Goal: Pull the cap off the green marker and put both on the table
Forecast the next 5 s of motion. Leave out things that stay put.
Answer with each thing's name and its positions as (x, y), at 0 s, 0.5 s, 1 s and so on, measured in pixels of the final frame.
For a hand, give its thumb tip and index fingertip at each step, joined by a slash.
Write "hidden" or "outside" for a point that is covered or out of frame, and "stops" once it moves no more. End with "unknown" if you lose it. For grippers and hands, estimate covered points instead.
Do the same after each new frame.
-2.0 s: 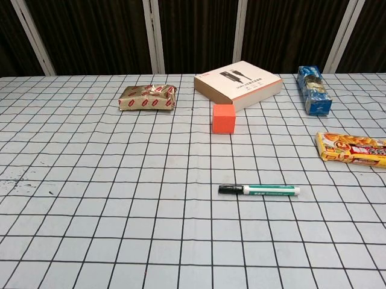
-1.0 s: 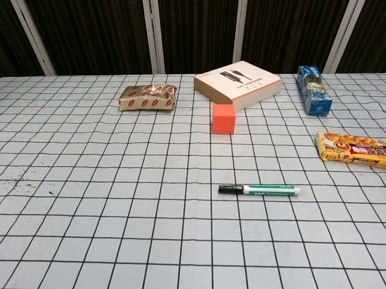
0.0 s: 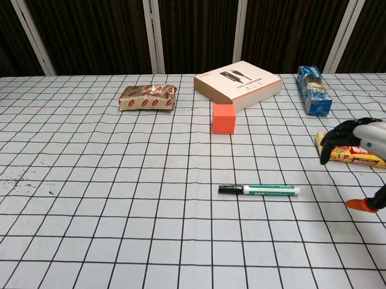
green and white marker: (268, 190) (268, 190) (268, 190) (268, 190) (268, 191) (268, 192) (269, 191) (270, 188) (273, 179) (258, 157) (217, 136)
black marker cap: (231, 190) (231, 190) (231, 190) (231, 190) (231, 190) (231, 189) (231, 189) (231, 189) (233, 180) (213, 158) (168, 139)
right robot hand: (347, 204)/(323, 163) (303, 216)/(285, 179) (285, 199)/(273, 177) (287, 197)/(277, 178) (287, 199)/(281, 185) (285, 200)/(280, 187) (284, 198)/(280, 186) (284, 193)/(281, 182) (287, 185)/(284, 173) (274, 163)/(270, 151) (235, 142)/(232, 128)

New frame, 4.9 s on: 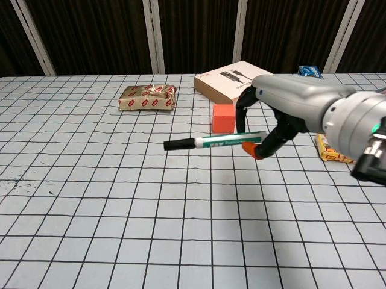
green and white marker: (227, 140) (176, 119) (154, 107) (164, 93) (163, 79) (153, 84) (146, 87) (142, 89) (141, 92) stops
black marker cap: (180, 144) (122, 117) (100, 108) (114, 94) (113, 79) (100, 83) (91, 89) (88, 89) (86, 96) (89, 94) (89, 98)
left robot hand: outside outside outside outside (0, 114)/(8, 73) (1, 103)/(13, 60) (13, 98)/(24, 59) (26, 101)/(35, 64) (41, 109)/(48, 79) (55, 111)/(62, 82) (67, 110)/(71, 84)
right robot hand: (245, 146)/(241, 132) (194, 126)/(194, 113) (174, 113)/(174, 99) (182, 99)/(182, 86) (180, 86)/(179, 72) (170, 90)/(170, 77) (162, 93)/(163, 80) (158, 95)/(159, 82) stops

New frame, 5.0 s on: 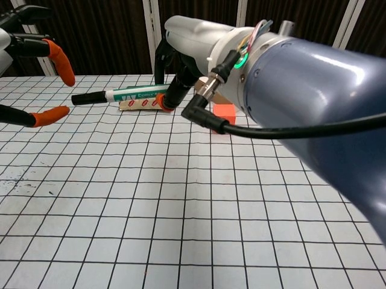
green and white marker: (143, 92) (145, 92) (143, 92) (143, 92) (144, 91) (145, 89) (146, 90) (148, 91) (150, 92) stops
black marker cap: (89, 98) (92, 95) (89, 99) (90, 98) (90, 95) (91, 89) (92, 87) (94, 86) (97, 88) (98, 87) (99, 85)
left robot hand: (67, 110)/(71, 84) (77, 108)/(81, 83) (82, 110)/(86, 86) (86, 108)/(86, 89) (88, 105)/(85, 89) (86, 98)/(80, 86) (85, 96)/(78, 84) (85, 94)/(84, 76) (88, 96)/(86, 78) (89, 95)/(85, 81) (88, 92)/(83, 79)
right robot hand: (160, 98)/(159, 84) (160, 97)/(161, 84) (159, 97)/(159, 83) (160, 96)/(159, 83) (160, 96)/(160, 82) (161, 95)/(161, 82) (162, 96)/(163, 83) (164, 98)/(165, 85) (166, 99)/(167, 86) stops

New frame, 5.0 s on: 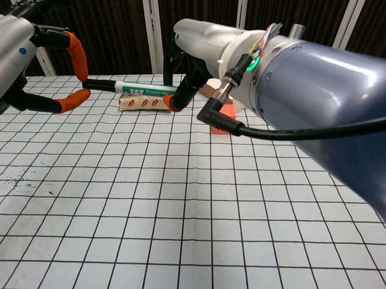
green and white marker: (152, 90) (155, 90) (155, 90) (154, 90) (162, 93) (186, 101) (208, 136) (215, 156) (221, 167) (229, 176) (231, 179)
black marker cap: (99, 85) (102, 89) (102, 90) (101, 89) (86, 88) (43, 84) (41, 121) (96, 163) (122, 180) (125, 182) (125, 182)
left robot hand: (88, 92)/(83, 79) (90, 96)/(96, 73) (94, 98)/(95, 82) (95, 96)/(93, 81) (80, 95)/(79, 79) (40, 91)/(36, 76) (36, 127)/(35, 114) (58, 158)/(71, 132) (44, 132)/(60, 80) outside outside
right robot hand: (166, 98)/(168, 85) (171, 97)/(171, 84) (172, 96)/(172, 83) (171, 97)/(171, 84) (183, 99)/(182, 85) (204, 107)/(204, 95) (225, 141)/(224, 130) (232, 162)/(230, 151) (236, 173)/(234, 162) (257, 182)/(247, 137) (313, 148)/(301, 93)

